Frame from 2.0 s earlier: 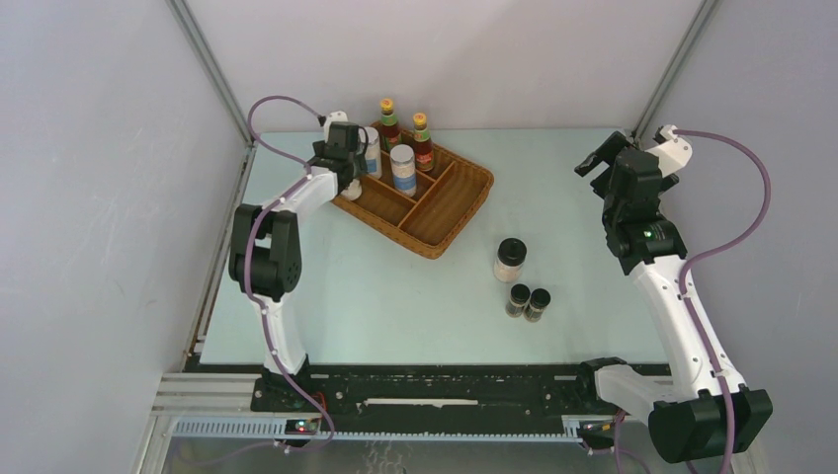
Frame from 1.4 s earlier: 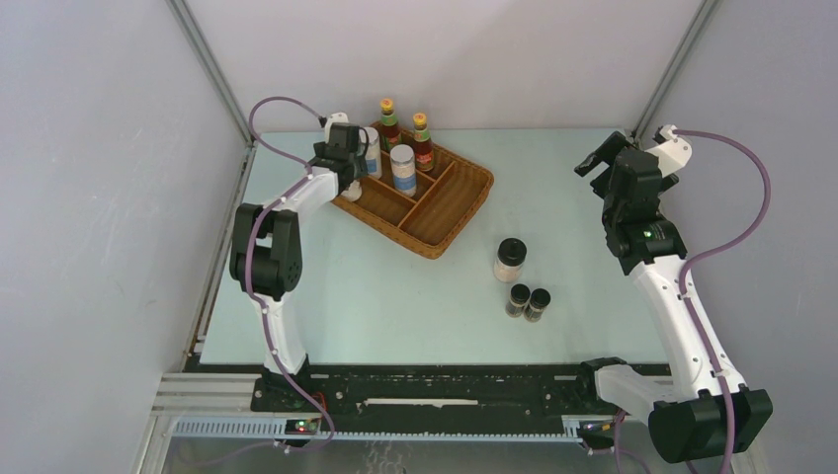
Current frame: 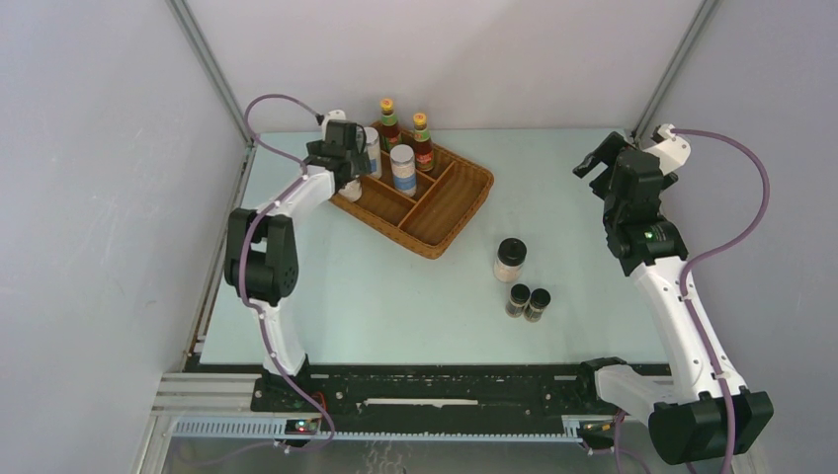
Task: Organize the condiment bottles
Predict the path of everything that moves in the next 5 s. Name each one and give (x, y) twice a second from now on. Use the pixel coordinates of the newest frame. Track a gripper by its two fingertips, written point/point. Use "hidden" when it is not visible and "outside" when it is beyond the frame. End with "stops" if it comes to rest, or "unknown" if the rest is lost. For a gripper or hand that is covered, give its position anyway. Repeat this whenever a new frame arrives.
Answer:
robot's left gripper: (328, 173)/(359, 166) (325, 164)/(359, 156) (337, 158)/(375, 149) (335, 155)/(376, 146) (329, 160)/(370, 153) (318, 162)/(360, 155) stops
robot's right gripper: (589, 156)/(624, 180) (575, 163)/(612, 183) (542, 191)/(583, 202) (516, 224)/(557, 228) (502, 241)/(542, 241) (494, 243)/(533, 243) (494, 244)/(533, 244) (495, 246)/(532, 247) (492, 246)/(529, 247) (495, 246)/(528, 247) (500, 248)/(526, 249)

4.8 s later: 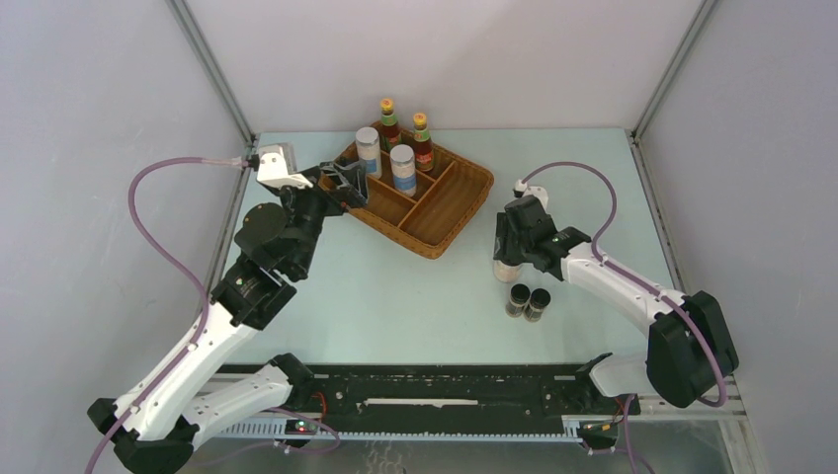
white shaker jar with black lid: (509, 259) (509, 259) (509, 253) (501, 240) (482, 224) (445, 208) (417, 197) (401, 193) (393, 192) (390, 194) (387, 196)
robot's left gripper: (320, 166)/(362, 160) (320, 167)/(362, 161) (318, 166)/(360, 160) (312, 166)/(354, 160) (308, 166)/(351, 160) (296, 168)/(339, 162) (291, 169)/(334, 162) (292, 171)/(335, 165) stops
robot's right gripper: (499, 249)/(526, 250) (500, 248)/(526, 249) (503, 248)/(529, 248) (494, 230)/(521, 229) (472, 215)/(499, 212) (434, 200)/(461, 193) (402, 190)/(427, 180) (389, 191)/(412, 180) (377, 188)/(400, 175) (375, 190)/(397, 176) (372, 196)/(394, 182)

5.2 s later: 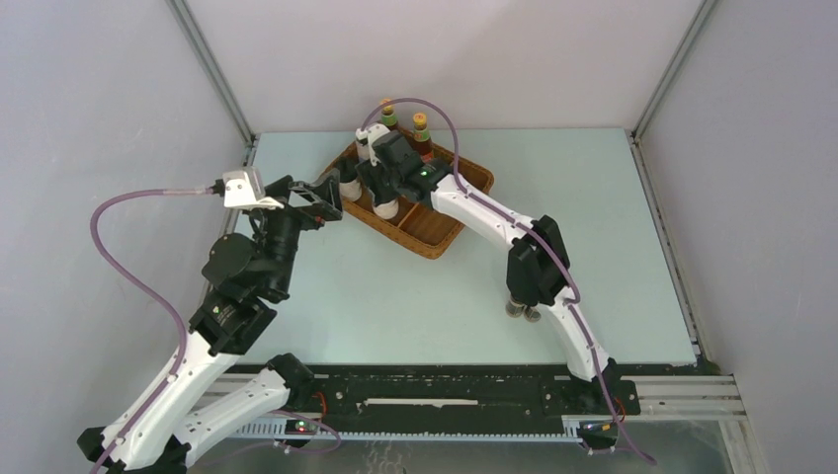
robot's left gripper: (294, 175)/(337, 169) (296, 174)/(340, 168) (298, 175)/(341, 169) (296, 175)/(340, 169) (297, 177)/(340, 171) (295, 177)/(339, 171) (295, 177)/(339, 171) (295, 177)/(339, 171) (297, 178)/(341, 172) (328, 172)/(373, 179) (431, 218)/(463, 249)
robot's right gripper: (370, 195)/(391, 182) (369, 195)/(390, 182) (371, 194)/(391, 182) (372, 195)/(392, 183) (373, 197)/(393, 184) (373, 197)/(393, 184) (369, 196)/(394, 180) (369, 195)/(395, 180) (368, 186)/(395, 170) (398, 179)/(429, 164) (490, 177)/(527, 177)

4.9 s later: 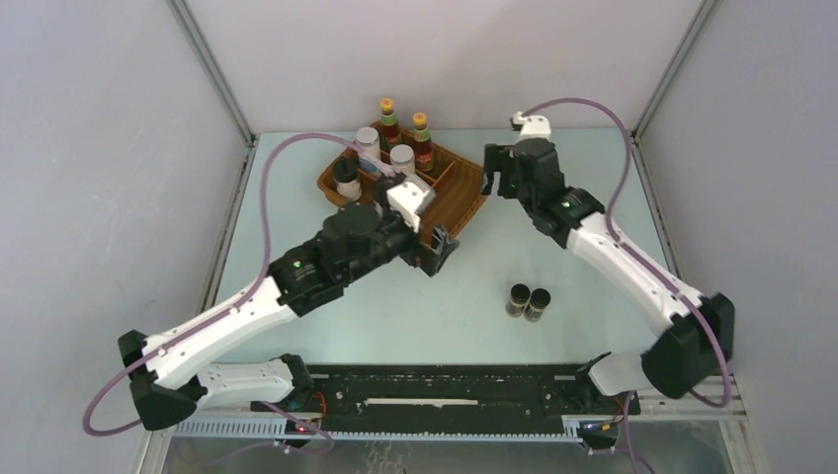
robot's left gripper: (423, 212)/(457, 241) (465, 249)/(486, 286) (482, 269)/(491, 307) (499, 265)/(502, 305) (514, 270)/(514, 308) (519, 280)/(517, 317) (523, 280)/(521, 315) (523, 283)/(522, 315) (524, 285)/(524, 312) (525, 289)/(525, 307) (524, 288)/(525, 305)
robot's right gripper: (482, 175)/(520, 173) (536, 198)/(574, 206) (564, 200)/(600, 214) (566, 199)/(601, 213) (569, 197)/(603, 212) stops

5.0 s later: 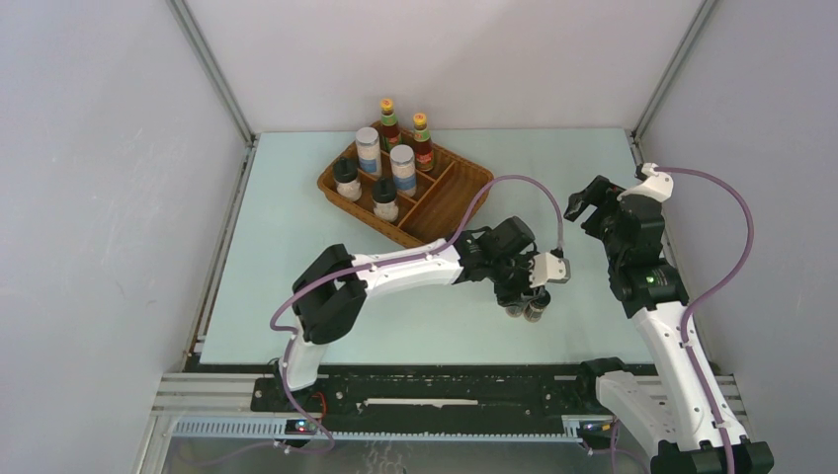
small black-capped spice jar: (517, 300) (516, 298) (506, 291) (486, 262) (448, 214) (430, 204) (429, 210) stops
robot's left gripper: (524, 288)/(525, 305) (522, 286)/(525, 303) (514, 281)/(517, 298) (496, 254)/(501, 271) (443, 197)/(453, 211) (429, 191)/(440, 203) (428, 194)/(439, 205) (428, 196)/(439, 207) stops
robot's right gripper: (573, 196)/(607, 211) (573, 196)/(607, 211) (573, 196)/(607, 211) (571, 196)/(605, 211) (568, 194)/(602, 208) (559, 195)/(593, 208) (552, 198)/(586, 210) (547, 199)/(582, 211) (543, 204)/(578, 214) stops

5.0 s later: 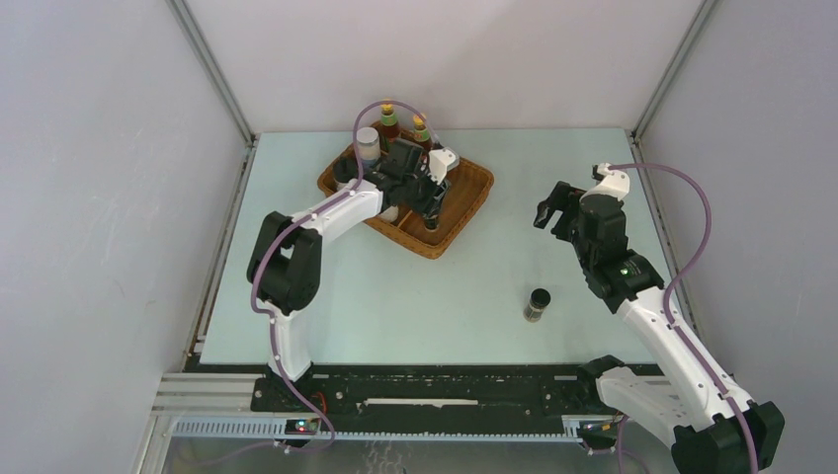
robot's left gripper: (429, 201)/(439, 211) (428, 200)/(441, 212) (425, 198)/(443, 214) (418, 184)/(441, 202) (420, 163)/(456, 185) (420, 206)/(459, 227) (409, 215)/(448, 235) stops
robot's right gripper: (540, 205)/(575, 215) (539, 205)/(574, 215) (539, 205)/(574, 215) (539, 210)/(575, 220) (535, 247)/(572, 254) (522, 287)/(559, 294) (526, 294)/(563, 303) (527, 294)/(561, 303) (529, 294)/(558, 302) (532, 294)/(551, 299) (532, 295)/(550, 299)

